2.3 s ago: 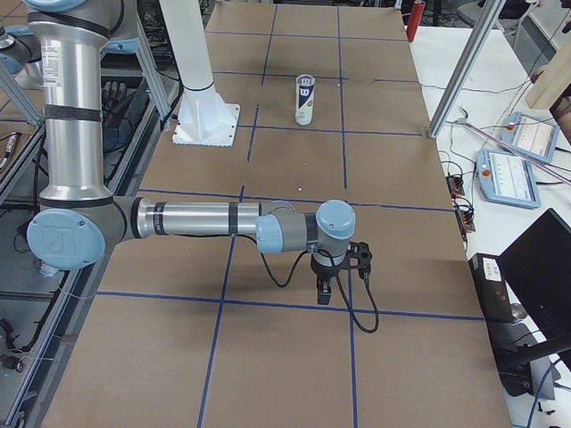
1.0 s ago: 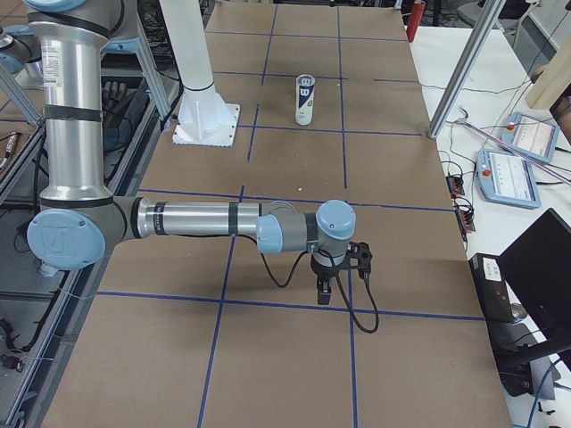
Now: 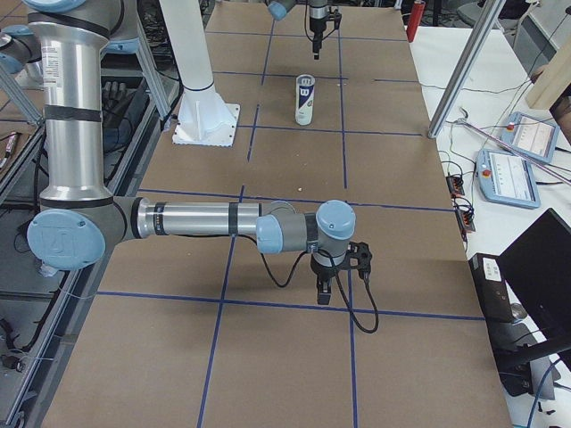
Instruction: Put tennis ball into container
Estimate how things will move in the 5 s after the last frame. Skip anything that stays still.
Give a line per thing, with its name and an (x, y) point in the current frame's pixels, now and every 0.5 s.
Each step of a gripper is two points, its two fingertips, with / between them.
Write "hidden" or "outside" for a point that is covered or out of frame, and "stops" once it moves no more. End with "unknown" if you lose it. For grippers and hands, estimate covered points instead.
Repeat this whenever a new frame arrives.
robot's left gripper: (317, 51)/(315, 61) (303, 69)/(303, 79) (303, 76)/(303, 86) (304, 81)/(304, 91) (302, 84)/(301, 94) (299, 86)/(299, 96) (299, 88)/(298, 98) (300, 88)/(299, 98) (301, 87)/(300, 98) (302, 87)/(301, 98) (305, 86)/(305, 92)

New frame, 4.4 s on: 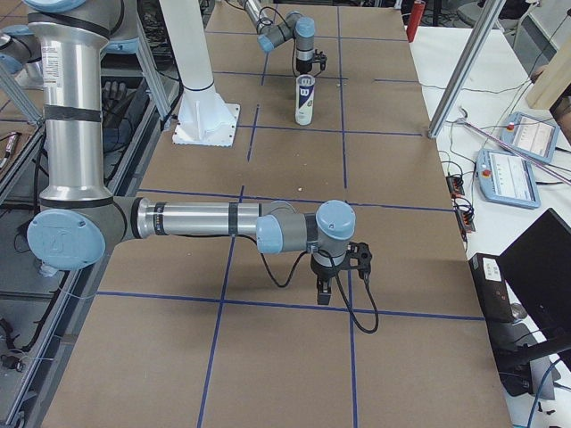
yellow tennis ball: hidden hidden (314, 55) (312, 58) (309, 62) (306, 67) (305, 73) (305, 78) (305, 84) stops
robot's left gripper: (302, 87)/(301, 98) (303, 89)/(303, 96) (311, 69)/(310, 76) (312, 45)/(312, 53) (309, 48)/(311, 55) (304, 66)/(305, 74) (305, 70)/(307, 78) (306, 72)/(308, 80) (306, 67)/(308, 78) (305, 61)/(305, 71) (332, 39)/(328, 48)

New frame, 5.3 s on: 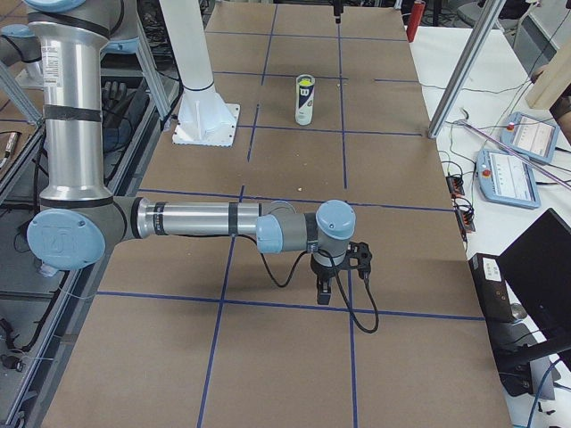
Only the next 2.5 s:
robot's left gripper: (338, 17)/(336, 26) outside/(325, 6) outside outside outside outside/(311, 0)

